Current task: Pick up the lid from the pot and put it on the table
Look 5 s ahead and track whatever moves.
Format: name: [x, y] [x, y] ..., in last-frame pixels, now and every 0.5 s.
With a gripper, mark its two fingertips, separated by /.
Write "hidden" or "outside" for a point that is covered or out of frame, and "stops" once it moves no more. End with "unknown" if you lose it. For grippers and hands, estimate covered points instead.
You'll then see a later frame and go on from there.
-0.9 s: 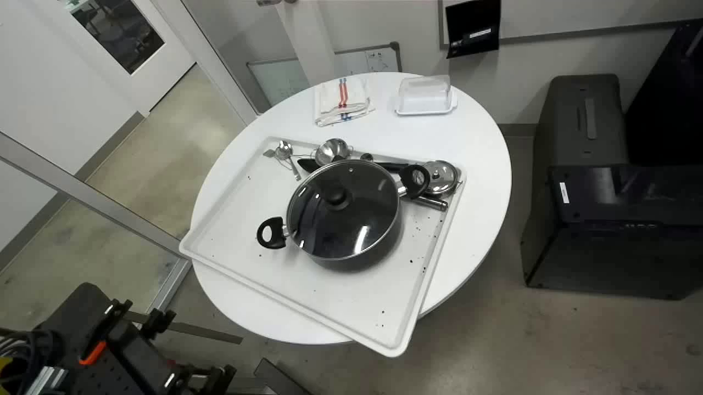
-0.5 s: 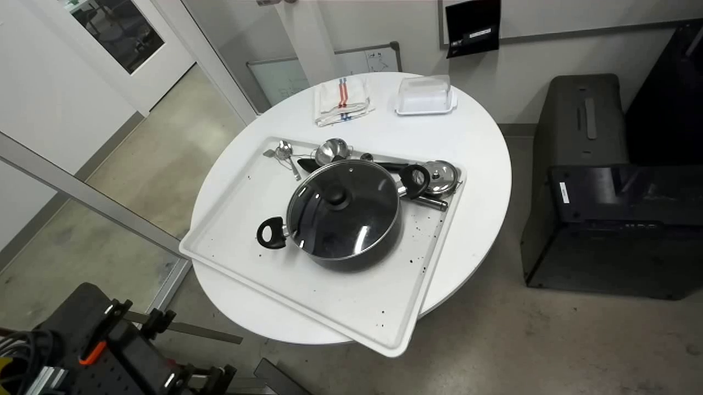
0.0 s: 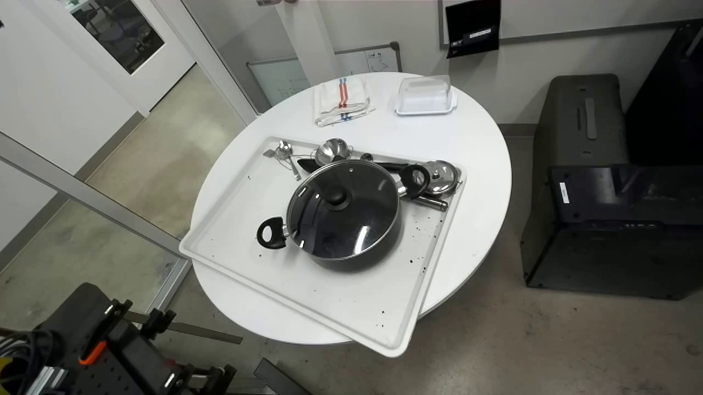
gripper: outside/[0, 26] [60, 45]/[60, 53] [161, 68]/[137, 78] [254, 90]/[213, 104] [313, 114]/[266, 127] [342, 136]/[296, 148] [346, 166]/[303, 174] [351, 184]/[310, 192] [358, 194]/[317, 200] [356, 201]/[324, 206] [351, 202]/[330, 206]

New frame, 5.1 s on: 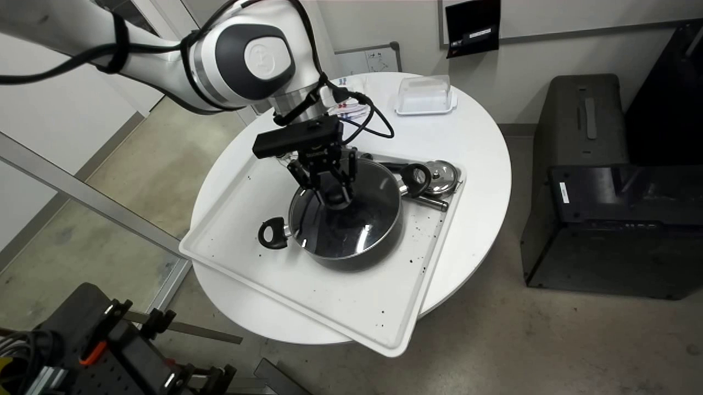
glass pot lid with black knob: [345, 208] [344, 207] [335, 201] [321, 186] [290, 178] [259, 170] [248, 177] [248, 193] [247, 209] [249, 211] [253, 212]
gripper: [351, 202]/[330, 206] [350, 202]/[329, 206] [341, 198]/[319, 201] [325, 178]/[304, 184] [291, 159]/[273, 167] [257, 156]/[241, 165] [241, 163]/[225, 173] [242, 183]/[226, 192] [249, 197]/[234, 206] [249, 201]/[234, 210] [256, 203]/[241, 212]

